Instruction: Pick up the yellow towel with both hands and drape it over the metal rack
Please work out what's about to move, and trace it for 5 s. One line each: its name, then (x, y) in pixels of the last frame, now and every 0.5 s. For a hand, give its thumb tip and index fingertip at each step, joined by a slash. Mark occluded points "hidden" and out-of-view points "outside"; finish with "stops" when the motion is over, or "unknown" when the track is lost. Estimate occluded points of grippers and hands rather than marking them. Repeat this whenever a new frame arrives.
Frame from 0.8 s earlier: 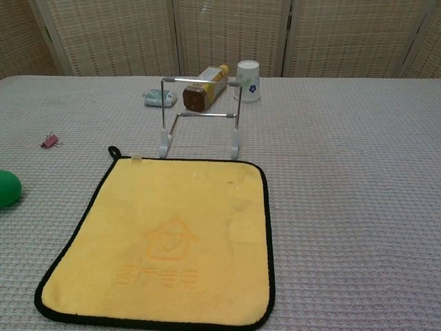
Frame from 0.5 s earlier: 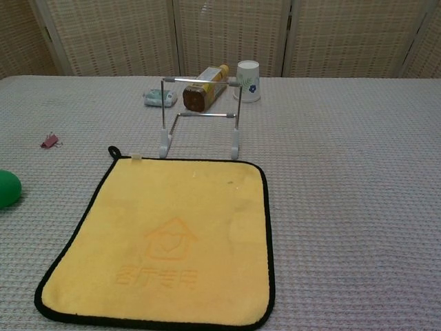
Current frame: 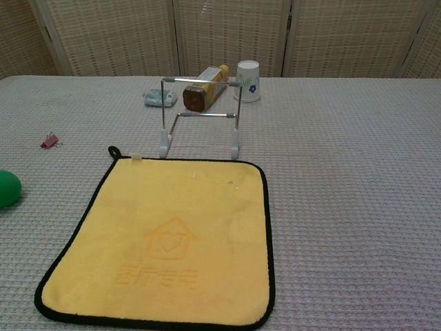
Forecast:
left robot hand: outside outside (10, 302)/(47, 257) (24, 304)/(56, 262) (46, 309)/(77, 268) (80, 290)/(87, 268) (82, 281)/(79, 264) (80, 279)/(73, 264) (77, 281)/(71, 266) (75, 280)/(69, 265) (72, 278)/(67, 264)
right robot hand: outside outside outside outside outside outside outside (362, 270)/(311, 222) (325, 296)/(279, 256) (284, 312)/(248, 284) (260, 307)/(238, 288)

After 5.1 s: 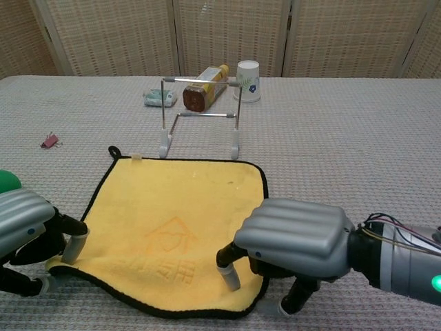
yellow towel with dark backing: (170, 236) (166, 219) (179, 148) (198, 91) (200, 81) (194, 82) (192, 85) (194, 97) (196, 116) stops
left robot hand: (72, 277)/(67, 263) (71, 244)/(63, 232) (101, 117)/(85, 102) (127, 17)/(111, 14) (138, 0)/(126, 0) (139, 3)/(131, 0) (142, 9)/(136, 2) (150, 33)/(146, 15) (147, 55)/(151, 0) (59, 81)/(62, 21) (6, 97)/(8, 34)
right robot hand: (255, 305)/(236, 289) (238, 264)/(226, 250) (254, 129)/(249, 113) (276, 34)/(276, 18) (272, 22)/(272, 6) (259, 28)/(259, 13) (255, 33)/(254, 19) (258, 45)/(248, 21) (278, 50)/(260, 0) (366, 71)/(339, 22) (418, 83)/(387, 34)

